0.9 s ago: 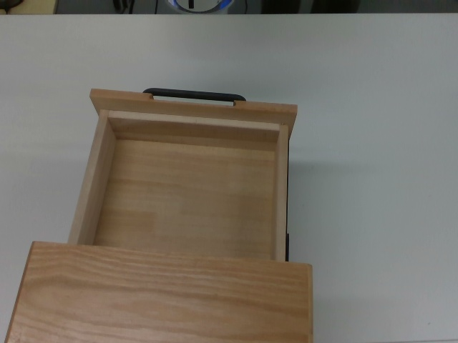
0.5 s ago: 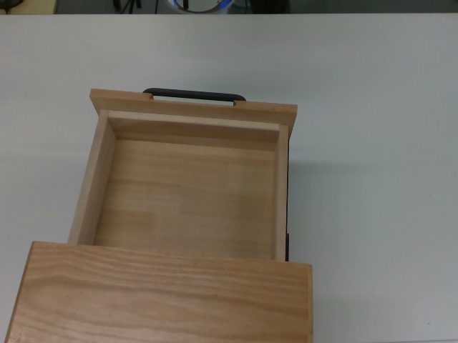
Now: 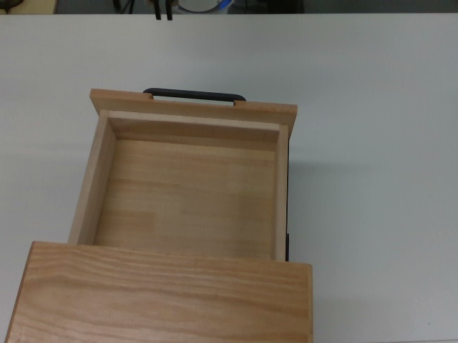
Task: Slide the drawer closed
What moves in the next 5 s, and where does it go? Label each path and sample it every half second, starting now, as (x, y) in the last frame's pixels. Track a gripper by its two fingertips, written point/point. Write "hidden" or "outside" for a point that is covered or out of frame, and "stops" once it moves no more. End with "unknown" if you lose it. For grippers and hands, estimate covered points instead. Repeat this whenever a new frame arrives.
wooden drawer with black handle: (188, 180) (188, 180) (187, 194) (182, 233) (176, 293) (174, 333) stops
wooden cabinet: (163, 309) (163, 309) (163, 309) (163, 309) (164, 311) (166, 327) stops
gripper: (159, 17)/(171, 17) (171, 47)/(172, 47) (179, 94)/(180, 94) (178, 133)/(179, 133) (188, 208)/(189, 208) (189, 254)/(190, 254) (177, 225)/(177, 225) (176, 116)/(177, 116) (180, 31)/(181, 31) (163, 23)/(193, 25) (148, 16)/(207, 20)

